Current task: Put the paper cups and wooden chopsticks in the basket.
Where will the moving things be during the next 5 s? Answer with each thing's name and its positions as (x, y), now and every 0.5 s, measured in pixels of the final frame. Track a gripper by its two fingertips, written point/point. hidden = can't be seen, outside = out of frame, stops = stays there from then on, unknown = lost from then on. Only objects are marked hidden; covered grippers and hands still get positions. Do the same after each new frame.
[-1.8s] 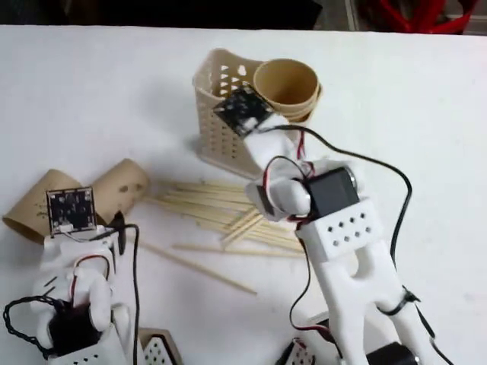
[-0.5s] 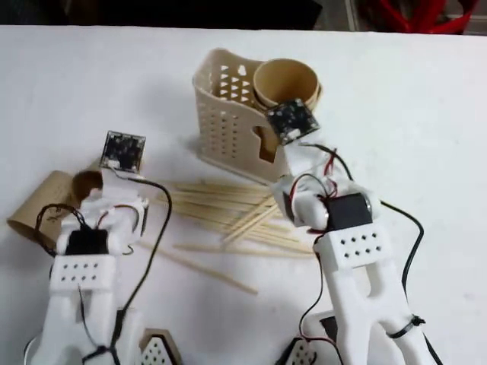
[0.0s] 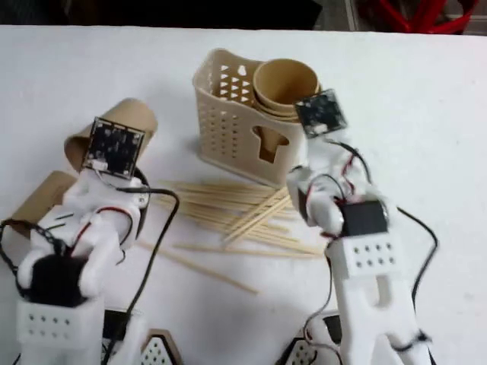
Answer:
brown paper cup: (112, 138) (145, 95) (200, 82) (255, 69) (276, 71) (282, 82) (284, 88) stops
left gripper: (104, 152)/(124, 158) (129, 110)/(148, 122) (187, 93)/(205, 106) (245, 76)/(262, 90) (267, 64)/(297, 81) (276, 56)/(317, 71) (245, 52)/(289, 68) (189, 49)/(235, 66) (106, 81)/(157, 96) (28, 162)/(85, 174) (26, 213)/(81, 227)
right gripper: (306, 169)/(322, 165) (349, 152)/(364, 154) (354, 151)/(368, 153) (358, 149)/(372, 152) (357, 149)/(371, 152) stops

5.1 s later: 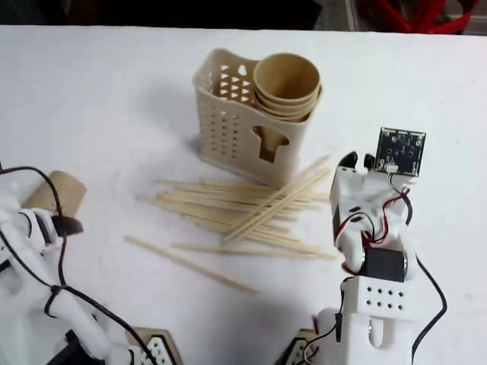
brown paper cup: (48, 209) (50, 201) (39, 193) (40, 166) (91, 109) (179, 64) (240, 59) (269, 60) (277, 61) (283, 75) (287, 84)
left gripper: (27, 214)/(83, 229) (39, 206)/(89, 215) (34, 196)/(64, 203) (36, 169)/(57, 176) (85, 116)/(105, 126) (170, 75)/(188, 87) (233, 69)/(249, 82) (261, 70)/(282, 88) (257, 49)/(288, 64) (271, 51)/(297, 61) (275, 68)/(293, 77)

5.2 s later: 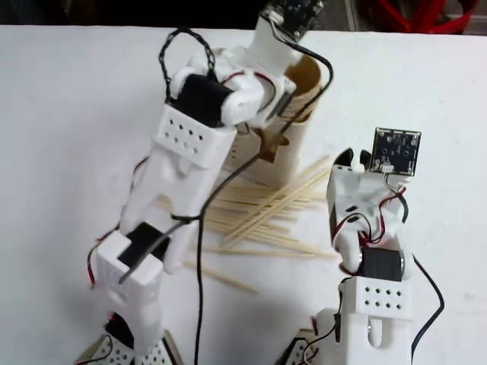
brown paper cup: (285, 94) (288, 99) (284, 97) (285, 97) (280, 97) (261, 92) stops
brown paper cup: (288, 86) (289, 90) (286, 90) (286, 89) (281, 89) (262, 84) stops
beige plastic basket: (253, 121) (256, 124) (255, 124) (255, 124) (251, 123) (233, 118) stops
stack of paper cups: (282, 106) (285, 110) (283, 110) (283, 109) (278, 109) (259, 105) stops
wooden chopstick: (277, 193) (279, 195) (279, 195) (279, 195) (279, 195) (279, 195) (279, 195) (279, 197) (280, 198) (285, 203) (286, 200)
wooden chopstick: (277, 210) (277, 210) (277, 210) (277, 210) (277, 210) (277, 210) (277, 210) (277, 210) (277, 210) (282, 216) (293, 232)
left gripper: (272, 78)/(288, 87) (279, 82)/(294, 91) (183, 44)/(204, 49) (90, 74)/(113, 72) (53, 136)/(75, 132) (56, 187)/(75, 182) (68, 206)/(87, 202) (74, 212)/(93, 208) (78, 214)/(97, 211) stops
right gripper: (350, 148)/(363, 150) (350, 148)/(363, 150) (352, 148)/(365, 150) (339, 147)/(353, 149) (310, 144)/(328, 146) (291, 138)/(314, 141) (311, 153)/(336, 158) (312, 162)/(334, 172) (310, 168)/(327, 182) (315, 171)/(323, 179) (318, 161)/(326, 168)

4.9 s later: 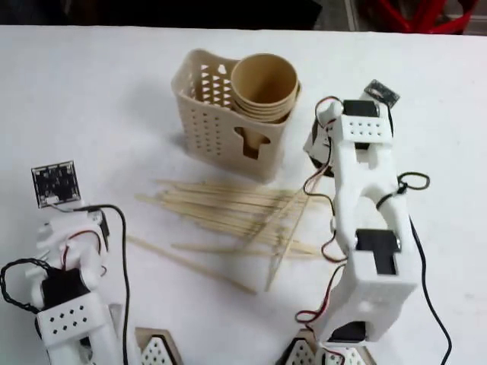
wooden chopstick: (287, 208) (283, 168) (278, 128) (274, 89) (254, 48) (244, 51) (231, 87) (218, 122) stops
wooden chopstick: (283, 215) (278, 172) (273, 130) (268, 87) (251, 41) (240, 56) (229, 94) (221, 126) stops
left gripper: (78, 214)/(97, 211) (78, 214)/(97, 211) (78, 214)/(97, 211) (78, 214)/(97, 211) (78, 215)/(97, 212) (78, 215)/(97, 212) (78, 215)/(97, 212) (79, 213)/(98, 211) (100, 203)/(118, 209) (169, 213)/(181, 235) (216, 218)/(223, 252)
right gripper: (320, 169)/(327, 175) (312, 132)/(321, 138) (304, 95)/(316, 101) (297, 58)/(310, 65) (293, 11)/(306, 17) (260, 19)/(273, 21) (256, 72)/(275, 73) (274, 136)/(299, 136) (331, 183)/(353, 186) (368, 191)/(388, 199) (385, 194)/(404, 205)

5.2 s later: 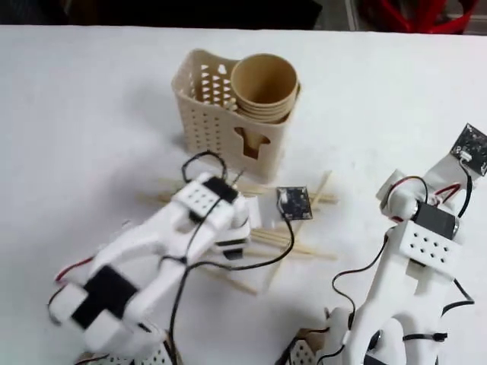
wooden chopstick: (297, 232) (295, 232) (293, 231) (304, 214) (375, 245) stops
wooden chopstick: (266, 240) (266, 234) (264, 231) (255, 218) (243, 181) (240, 163) (231, 106) (214, 122) (191, 173) (155, 221) (155, 221)
wooden chopstick: (232, 225) (232, 224) (231, 224) (225, 207) (213, 172) (211, 151) (190, 106) (164, 100) (136, 92) (145, 49) (182, 24)
wooden chopstick: (243, 252) (237, 240) (230, 234) (218, 226) (212, 231) stops
left gripper: (230, 219)/(234, 257) (234, 220)/(238, 239) (229, 221)/(232, 233) (208, 207)/(211, 215) (180, 179)/(183, 187) (170, 169)/(175, 176) (151, 138)/(157, 145) (130, 134)/(138, 139) (116, 120)/(128, 123) (141, 81)/(154, 82) (181, 44)/(195, 44)

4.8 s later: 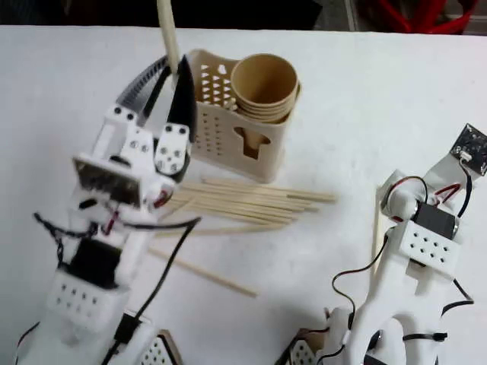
wooden chopstick: (155, 221) (155, 221) (155, 221) (155, 221) hidden hidden hidden hidden hidden (145, 240) (141, 252)
wooden chopstick: (167, 27) (205, 20) (222, 78) (224, 93) stops
left gripper: (169, 57)/(183, 56) (200, 25)/(213, 26) (187, 29)/(211, 31) (166, 73)/(190, 79) (157, 127)/(179, 141) (152, 181)/(172, 206) (153, 214)/(169, 244) (163, 218)/(175, 241) (173, 221)/(180, 238) (178, 229)/(181, 240) (174, 237)/(176, 245)

